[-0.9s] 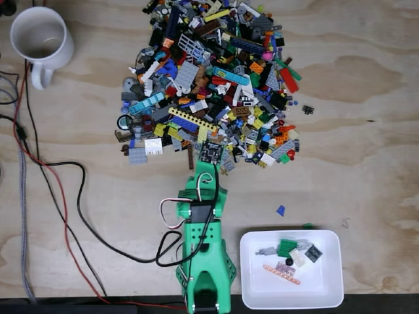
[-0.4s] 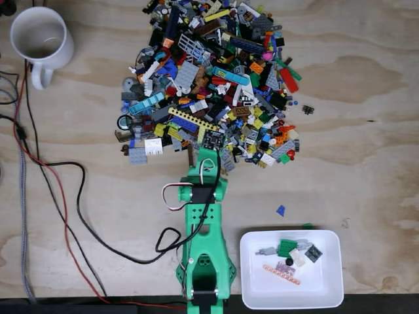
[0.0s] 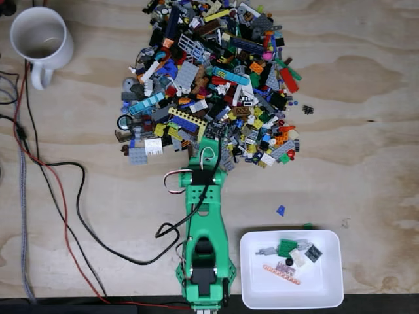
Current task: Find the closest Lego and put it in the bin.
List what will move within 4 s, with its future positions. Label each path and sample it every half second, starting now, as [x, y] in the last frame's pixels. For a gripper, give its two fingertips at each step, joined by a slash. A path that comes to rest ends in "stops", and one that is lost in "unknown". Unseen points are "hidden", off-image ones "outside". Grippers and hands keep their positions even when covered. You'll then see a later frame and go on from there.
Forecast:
gripper: [208, 173]/[206, 177] [206, 172]/[204, 176] [205, 169]/[203, 173] [204, 166]/[203, 169] [207, 168]/[206, 170] [231, 166]/[230, 168] [274, 198]/[271, 199] [287, 257]/[281, 257] [278, 206]/[273, 208]

